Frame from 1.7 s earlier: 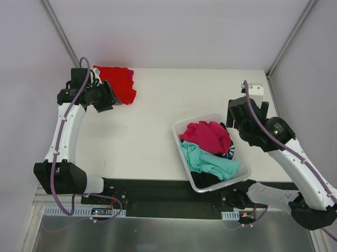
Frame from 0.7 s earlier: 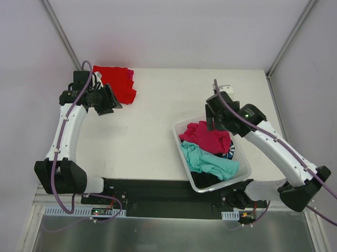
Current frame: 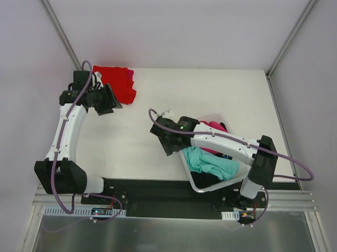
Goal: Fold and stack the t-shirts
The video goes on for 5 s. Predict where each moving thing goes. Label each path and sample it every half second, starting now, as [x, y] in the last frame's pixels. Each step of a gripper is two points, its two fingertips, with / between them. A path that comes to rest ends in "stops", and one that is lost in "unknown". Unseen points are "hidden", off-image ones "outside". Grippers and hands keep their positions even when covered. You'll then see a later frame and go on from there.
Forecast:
white plastic laundry basket: [212, 152] [212, 152] [214, 150] [217, 147] [224, 135] [234, 118] [239, 114] stops
black t-shirt with daisy print: [210, 165] [210, 165] [212, 164] [216, 161] [222, 147] [231, 128] [235, 123] stops
teal t-shirt: [209, 162] [209, 162] [211, 160] [215, 157] [221, 143] [229, 124] [233, 119] stops
magenta t-shirt: [207, 137] [207, 137] [210, 136] [216, 134] [224, 123] [235, 107] [240, 104] stops
robot's right gripper: [172, 149]/[186, 142] [172, 151]/[186, 145] [175, 153]/[180, 152] [178, 151]/[181, 150] [195, 127]/[198, 127] [208, 111]/[211, 111] [204, 107]/[215, 107] [188, 115]/[200, 112] [196, 145]/[207, 142] [206, 148]/[217, 146] [216, 146]/[226, 145]

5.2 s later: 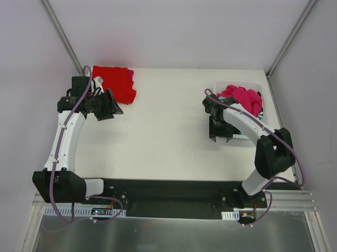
white plastic laundry basket: [241, 110] [248, 100] [254, 90] [255, 89] [255, 89] [254, 91] [253, 94] [251, 98] stops
black t-shirt with daisy print: [237, 119] [245, 108] [251, 98] [252, 97] [252, 97] [251, 97] [249, 98] [247, 99] [226, 101] [208, 100] [200, 105]
teal t-shirt: [235, 115] [242, 104] [248, 95] [248, 94] [249, 93] [253, 93] [260, 93] [267, 93] [259, 95] [255, 95] [256, 95]
magenta t-shirt: [242, 99] [248, 90] [253, 82] [253, 82] [253, 81] [253, 85] [252, 90] [252, 96] [249, 102] [246, 103] [246, 103]
robot's left gripper: [114, 115]/[123, 112] [114, 116]/[123, 112] [114, 117]/[122, 113] [113, 118]/[122, 114] [113, 118]/[122, 114] [113, 118]/[122, 114] [114, 119]/[123, 115] [115, 121]/[123, 117] stops
robot's right gripper: [217, 141]/[227, 141] [222, 129]/[231, 130] [233, 122]/[242, 123] [231, 119]/[240, 120] [240, 95]/[249, 97] [247, 110]/[251, 111] [250, 105]/[251, 105] [259, 81]/[259, 81] [230, 78]/[231, 78] [209, 77]/[209, 77] [212, 73]/[212, 73]

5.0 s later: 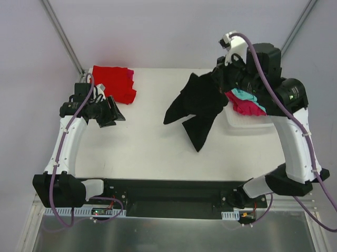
white plastic laundry basket: [251, 100] [251, 100] [251, 100] [251, 100] [251, 100] [252, 93] [253, 87] stops
black t-shirt with daisy print: [199, 105] [189, 134] [183, 149] stops
teal t-shirt: [256, 96] [258, 96] [258, 96] [258, 96] [258, 96] [260, 91] [262, 86] stops
magenta t-shirt: [246, 103] [246, 103] [246, 103] [246, 103] [246, 103] [247, 98] [248, 93] stops
robot's left gripper: [116, 122]/[125, 118] [117, 122]/[126, 118] [118, 122]/[126, 118] [118, 122]/[126, 118] [118, 122]/[126, 118] [117, 122]/[126, 118] [116, 123]/[125, 119] [134, 128]/[143, 125] [138, 129]/[147, 125] [120, 122]/[129, 118] [118, 124]/[126, 119]
robot's right gripper: [210, 77]/[210, 77] [187, 124]/[188, 124] [178, 131]/[193, 122] [208, 127]/[223, 127] [214, 131]/[230, 133] [222, 127]/[236, 130] [223, 113]/[236, 116] [197, 120]/[210, 119] [197, 132]/[209, 131] [193, 131]/[193, 131] [192, 128]/[200, 127]

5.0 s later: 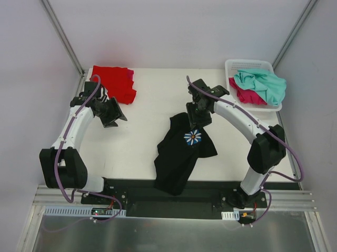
black t-shirt with daisy print: [182, 152] [182, 152] [181, 151] [186, 128] [206, 131] [227, 129] [179, 145] [186, 144] [202, 124] [196, 133] [174, 167]
robot's left gripper: [118, 124]/[126, 119] [117, 126]/[126, 121] [117, 126]/[126, 121] [118, 128]/[126, 123] [118, 129]/[126, 124] stops
robot's right gripper: [192, 128]/[201, 127] [194, 134]/[201, 134] [191, 126]/[191, 126] [194, 89]/[194, 89] [230, 95]/[230, 95] [237, 93]/[237, 93] [172, 126]/[172, 126] [191, 122]/[191, 122] [218, 77]/[218, 77] [177, 129]/[177, 129] [185, 120]/[201, 112]

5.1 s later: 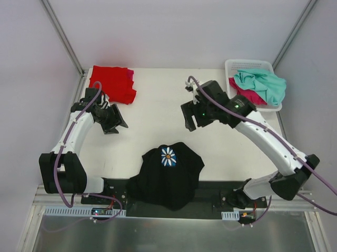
black t-shirt with daisy print: [168, 176] [168, 176] [168, 176] [168, 176] [168, 176] [168, 174] [182, 154] [196, 136] [206, 133] [200, 128] [217, 127]
robot's right gripper: [187, 126]/[201, 119] [184, 147]/[193, 141] [180, 154]/[188, 151] [180, 144]/[186, 142] [183, 147]/[188, 145] [184, 144]/[184, 144] [200, 94]/[200, 94] [232, 87]/[232, 87] [229, 84]/[229, 84] [212, 75]/[212, 75] [282, 77]/[282, 77]

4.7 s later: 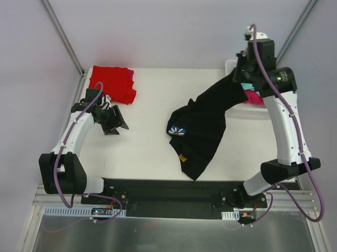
black t-shirt with daisy print: [203, 127] [224, 127] [238, 127] [231, 127] [224, 126] [210, 132] [193, 141] [188, 158] [194, 177] [196, 181] [210, 174]
robot's right gripper: [237, 74]/[237, 74] [292, 81]/[292, 81] [230, 77]/[230, 77] [183, 102]/[183, 102] [245, 90]/[245, 90] [271, 88]/[271, 88] [172, 122]/[172, 122] [228, 130]/[228, 130] [214, 113]/[214, 113] [232, 105]/[232, 105] [261, 111]/[261, 111]

